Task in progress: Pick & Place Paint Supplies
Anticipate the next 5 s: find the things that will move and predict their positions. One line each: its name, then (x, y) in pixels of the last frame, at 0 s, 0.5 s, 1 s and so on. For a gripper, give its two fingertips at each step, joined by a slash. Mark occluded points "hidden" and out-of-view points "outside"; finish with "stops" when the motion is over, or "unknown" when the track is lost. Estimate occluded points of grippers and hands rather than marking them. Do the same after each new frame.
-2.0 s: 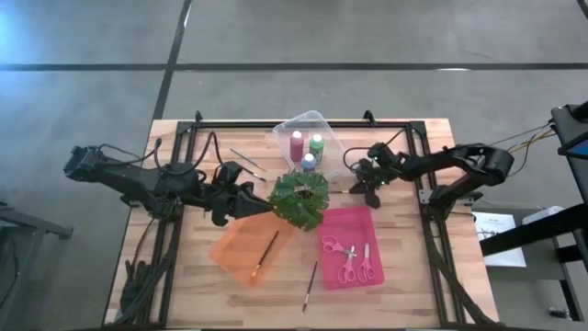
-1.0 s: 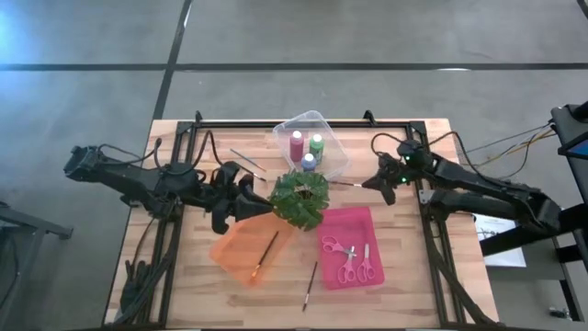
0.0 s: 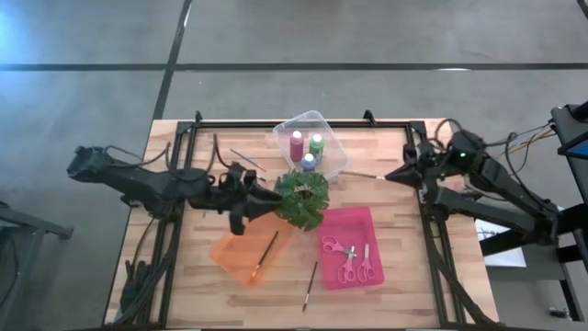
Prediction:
black paintbrush with silver ferrule: (365, 176) (358, 161) (339, 177) (334, 184) stops
robot's left gripper: (283, 199)/(282, 206) (311, 183)/(313, 202) (325, 173)/(330, 192) (326, 171)/(330, 190) (327, 177)/(329, 189) (327, 180)/(329, 188) (327, 179)/(329, 187) (327, 178)/(329, 187) (328, 178)/(329, 186) (328, 179)/(329, 186) (328, 183)/(328, 184)
robot's right gripper: (386, 178)/(386, 178) (382, 162)/(381, 162) (364, 174)/(364, 174) (358, 180)/(358, 180) stops

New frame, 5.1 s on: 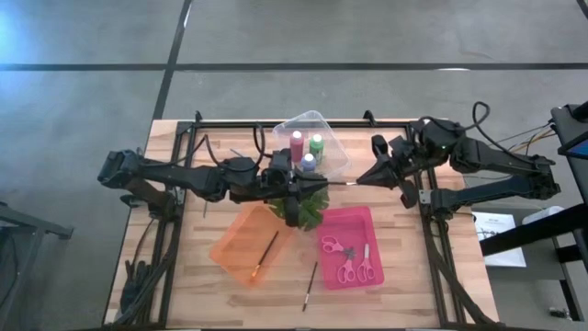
black paintbrush with silver ferrule: (334, 183) (300, 209) (255, 246) (247, 246) (243, 239) (243, 244) (247, 244) (255, 245) (261, 246) stops
robot's left gripper: (327, 184)/(328, 185) (303, 206)/(303, 207) (258, 243)/(258, 244) (255, 251)/(256, 252) (243, 237)/(243, 238) (243, 246)/(243, 247) (245, 248)/(245, 249) (246, 250)/(247, 254) (254, 244)/(255, 252) (250, 238)/(252, 246) (254, 187)/(261, 191)
robot's right gripper: (358, 180)/(358, 180) (362, 184)/(358, 177) (368, 185)/(361, 174) (368, 186)/(361, 174) (368, 189)/(361, 177) (366, 188)/(360, 177) stops

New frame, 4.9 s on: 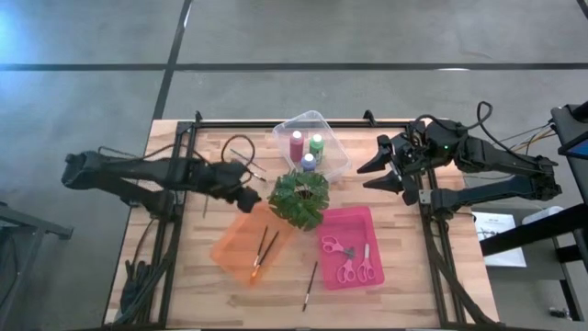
thin gray paintbrush: (208, 198) (208, 198) (208, 198) (208, 198) (207, 197) (218, 189) (233, 184) (251, 193) (253, 213) (243, 222) (242, 227)
robot's left gripper: (255, 196)/(261, 201) (216, 165)/(222, 166) (209, 174)/(214, 175) (209, 173)/(215, 174) (211, 174)/(215, 175) (216, 176)/(216, 176) (238, 160)/(238, 160) (254, 162)/(254, 162) (250, 200)/(250, 200) (236, 214)/(236, 214) (237, 235)/(237, 235)

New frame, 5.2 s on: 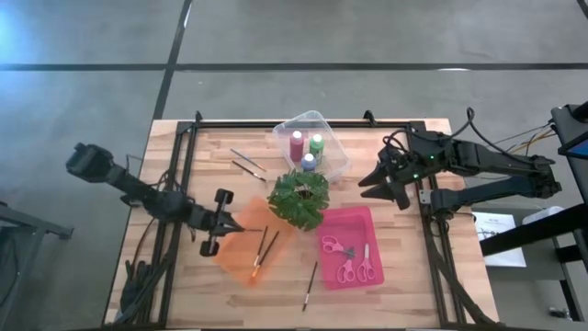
thin gray paintbrush: (243, 229) (246, 224) (244, 227) (244, 234) (245, 243) (245, 247) stops
robot's left gripper: (243, 233)/(243, 233) (254, 227)/(254, 227) (260, 226)/(259, 229) (259, 232)/(258, 235) (254, 246)/(253, 249) (257, 185)/(258, 188) (246, 144)/(247, 146) (254, 157)/(253, 159) (263, 164)/(262, 167) stops

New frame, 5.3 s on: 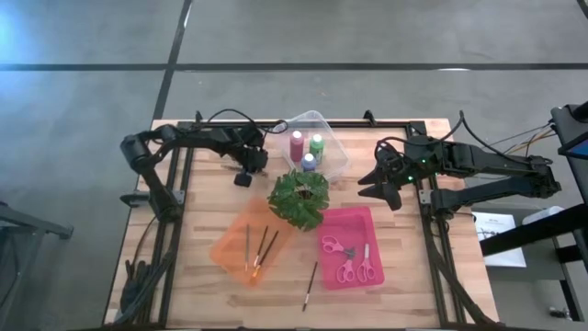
blue-gray paintbrush: (250, 164) (252, 153) (248, 173) (255, 241) stops
black paintbrush with silver ferrule: (246, 173) (244, 182) (243, 188) stops
robot's left gripper: (260, 174)/(260, 175) (269, 159)/(269, 159) (261, 180)/(261, 180) (264, 250)/(264, 250) (257, 257)/(257, 257) (260, 261)/(256, 262) (262, 232)/(257, 236) (240, 202)/(241, 209) (237, 190)/(242, 189) (243, 191)/(248, 187) (249, 193)/(253, 189)
robot's right gripper: (358, 193)/(358, 184) (359, 199)/(359, 189) (360, 201)/(359, 191) (360, 203)/(359, 192) (358, 203)/(358, 193) (357, 204)/(356, 195) (356, 205)/(355, 195) (357, 208)/(355, 198) (355, 206)/(354, 195) stops

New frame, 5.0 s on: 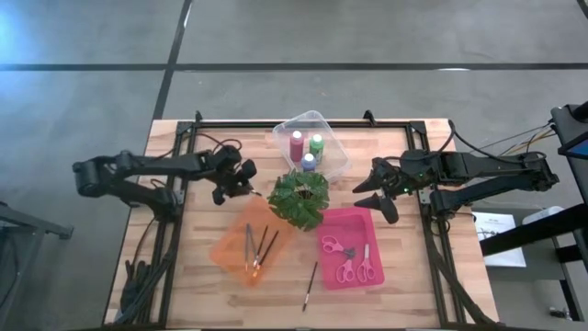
black paintbrush with silver ferrule: (243, 188) (241, 182) (240, 176) (240, 176) (240, 176) (240, 176) (240, 176) (241, 175) (236, 188) (248, 225) (257, 250)
robot's left gripper: (249, 193)/(253, 189) (250, 193)/(254, 190) (246, 177)/(250, 173) (269, 143)/(271, 147) (258, 162)/(258, 167) (251, 171)/(251, 177) (255, 171)/(255, 176) (255, 175)/(255, 176) (252, 176)/(252, 176) (264, 222)/(264, 223) (266, 237)/(266, 237)

